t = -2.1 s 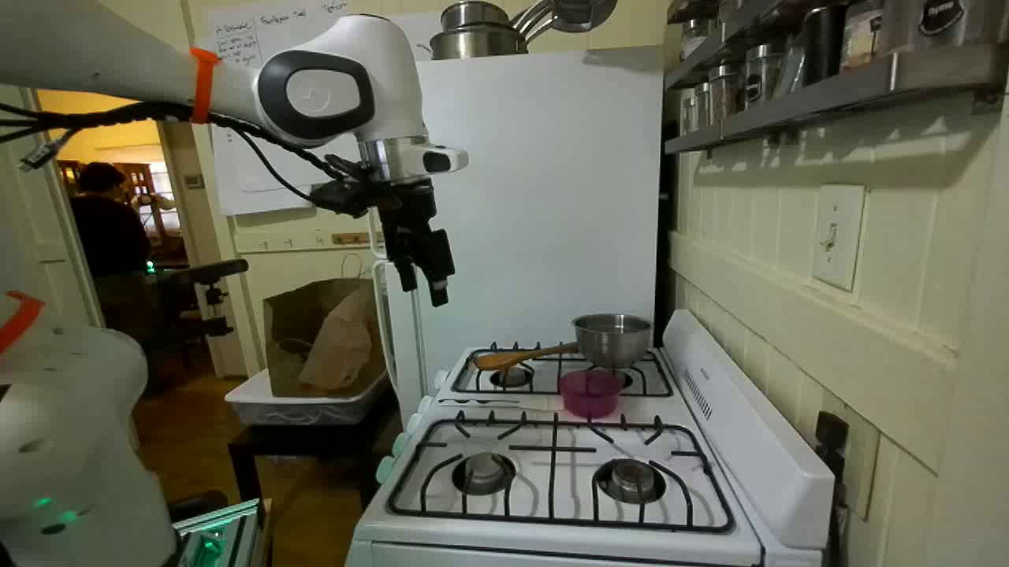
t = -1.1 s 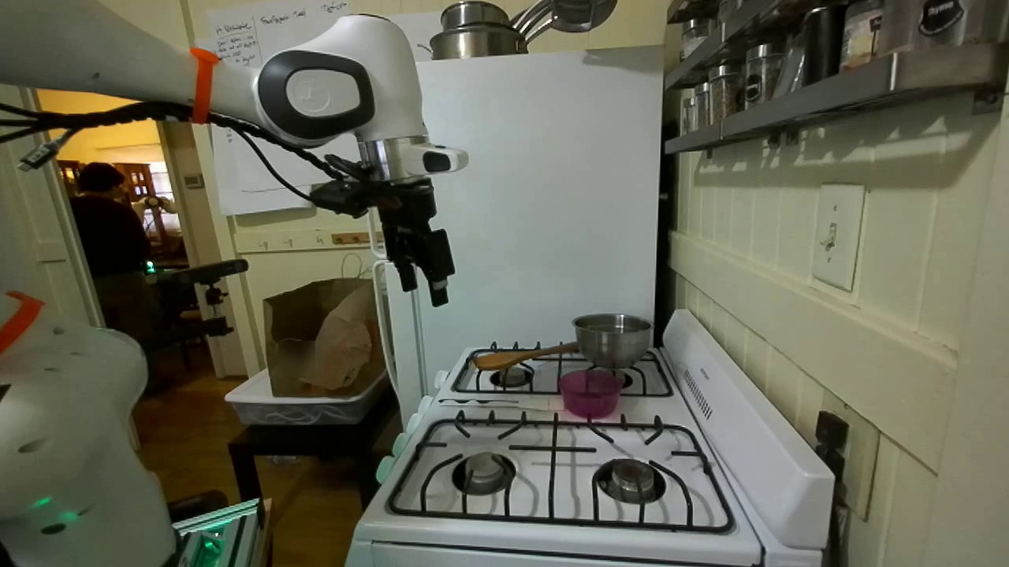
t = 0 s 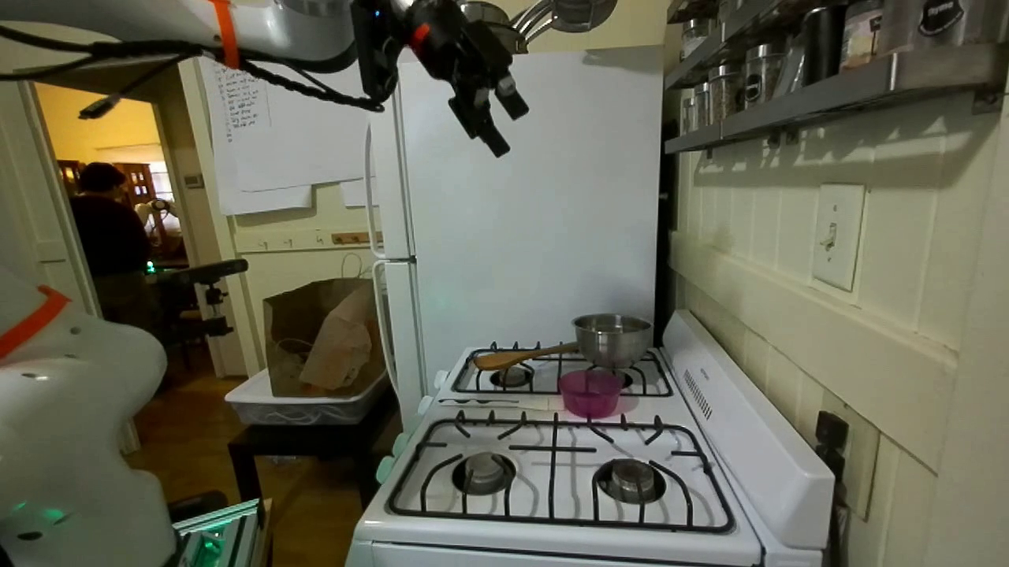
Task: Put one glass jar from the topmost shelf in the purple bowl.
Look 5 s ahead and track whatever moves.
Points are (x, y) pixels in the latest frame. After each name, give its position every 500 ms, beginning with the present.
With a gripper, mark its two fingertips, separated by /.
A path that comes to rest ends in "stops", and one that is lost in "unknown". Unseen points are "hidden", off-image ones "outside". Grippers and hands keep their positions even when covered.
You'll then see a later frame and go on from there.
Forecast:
gripper: (524, 113)/(507, 151) outside/(538, 21) outside/(546, 8) outside outside outside outside outside outside outside outside

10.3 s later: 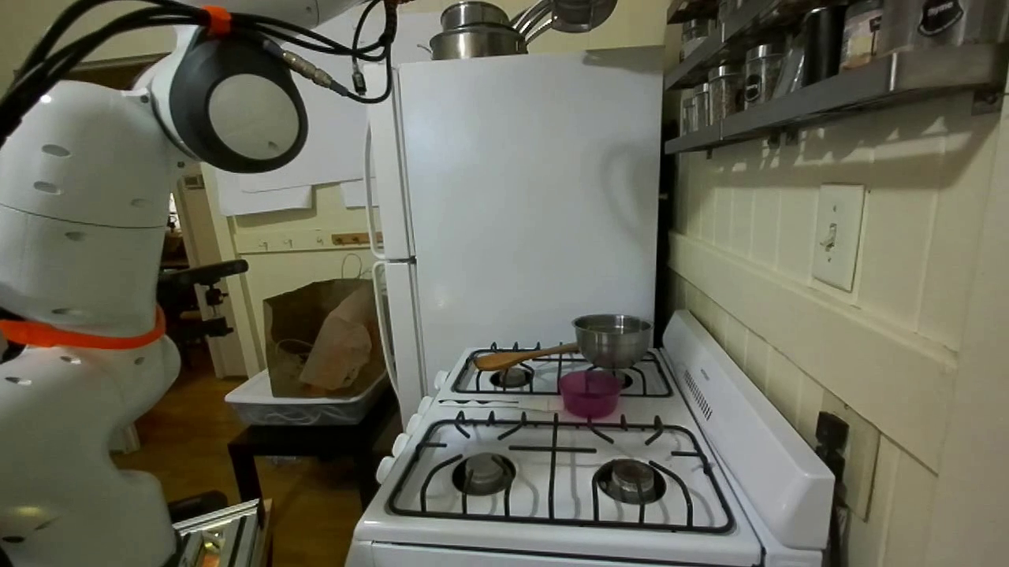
glass spice jar: hidden hidden hidden hidden hidden hidden (556, 108) (557, 153) (576, 178) (602, 198) (616, 214)
gripper: outside outside outside outside outside (596, 41)/(572, 41) (563, 120)/(540, 116) (569, 175)/(544, 174) (574, 183)/(549, 184) (618, 218)/(594, 219) (628, 226)/(604, 227)

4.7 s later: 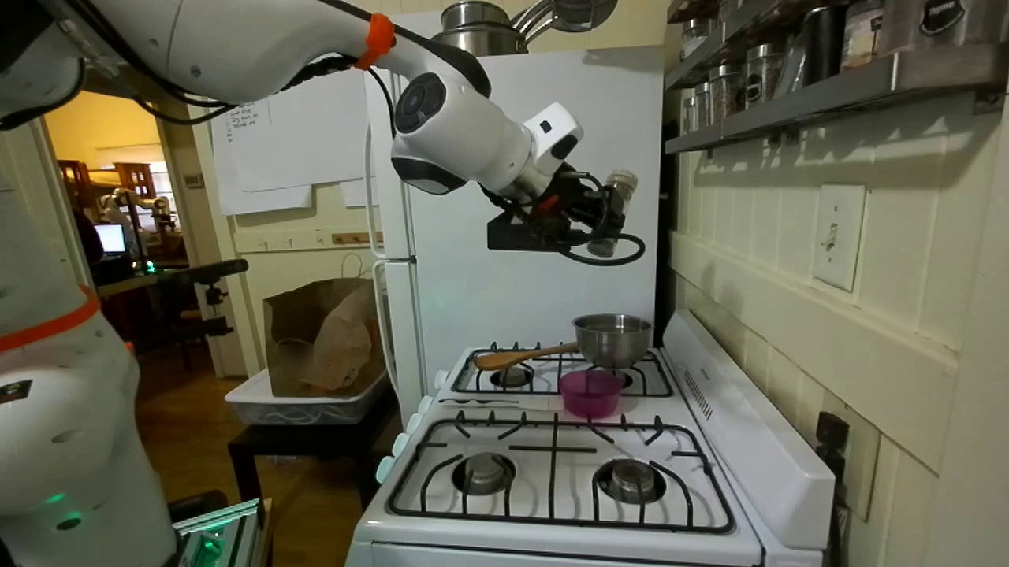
glass spice jar: (612, 213) (621, 216) (624, 253) (627, 294) (631, 334) (631, 355) (632, 365) hidden hidden hidden hidden
gripper: (620, 224)/(596, 225) (629, 227)/(605, 227) (644, 274)/(620, 272) (637, 313)/(612, 311) (639, 345)/(614, 343) (641, 362)/(616, 358) (646, 374)/(620, 372) (644, 373)/(618, 373) (644, 377)/(618, 377) (638, 382)/(613, 380) (638, 386)/(612, 385)

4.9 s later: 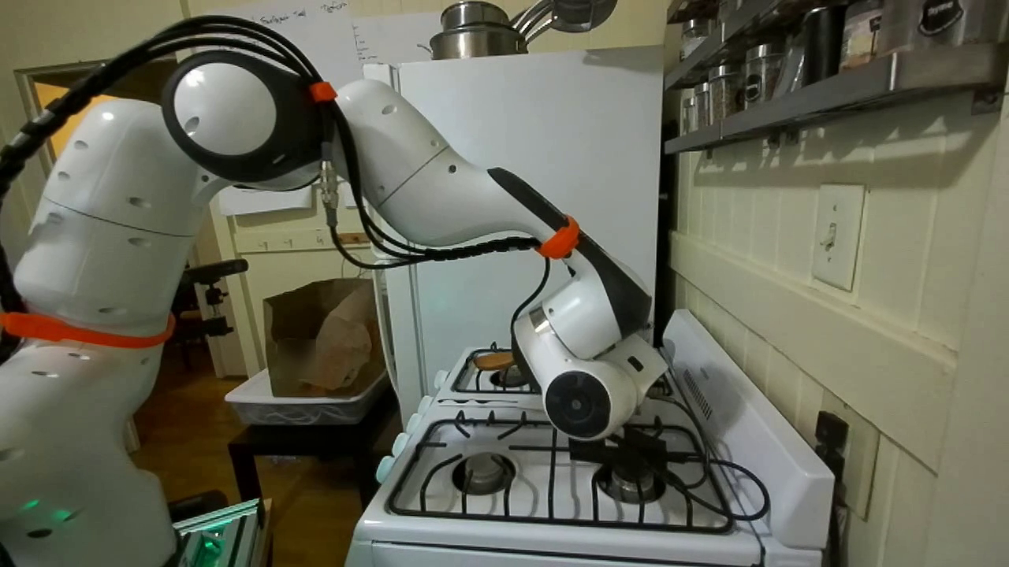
glass spice jar: hidden hidden hidden hidden hidden hidden hidden (573, 367) (571, 374) (580, 383) (593, 387)
gripper: (638, 386)/(612, 384) (639, 388)/(614, 386) (640, 388)/(614, 386) (651, 389)/(625, 388) (652, 387)/(626, 386) (649, 375)/(623, 376) (618, 357)/(592, 359) (572, 360)/(545, 361) (571, 367)/(544, 368) (593, 384)/(566, 388) (604, 388)/(579, 396)

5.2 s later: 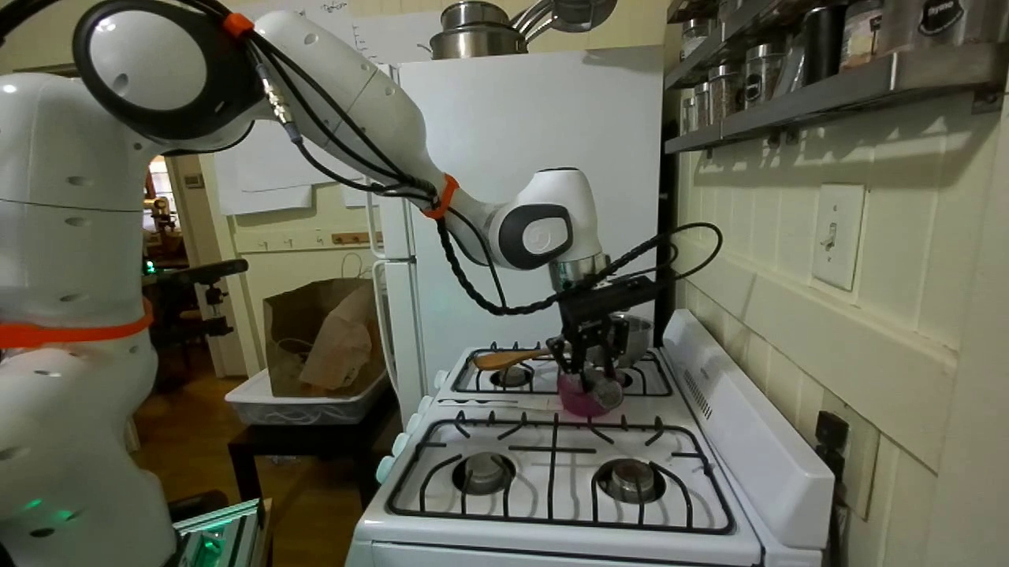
glass spice jar: (598, 386) (596, 376) (598, 376) (602, 368) (607, 359) (610, 357) (609, 361) (601, 371) (599, 376) stops
gripper: (609, 382)/(585, 391) (610, 370)/(588, 380) (611, 370)/(589, 380) (607, 363)/(585, 371) (617, 344)/(598, 352) (624, 350)/(608, 359) (620, 352)/(604, 361) (614, 363)/(599, 372) (611, 370)/(595, 378) (608, 374)/(590, 383) (605, 374)/(586, 383)

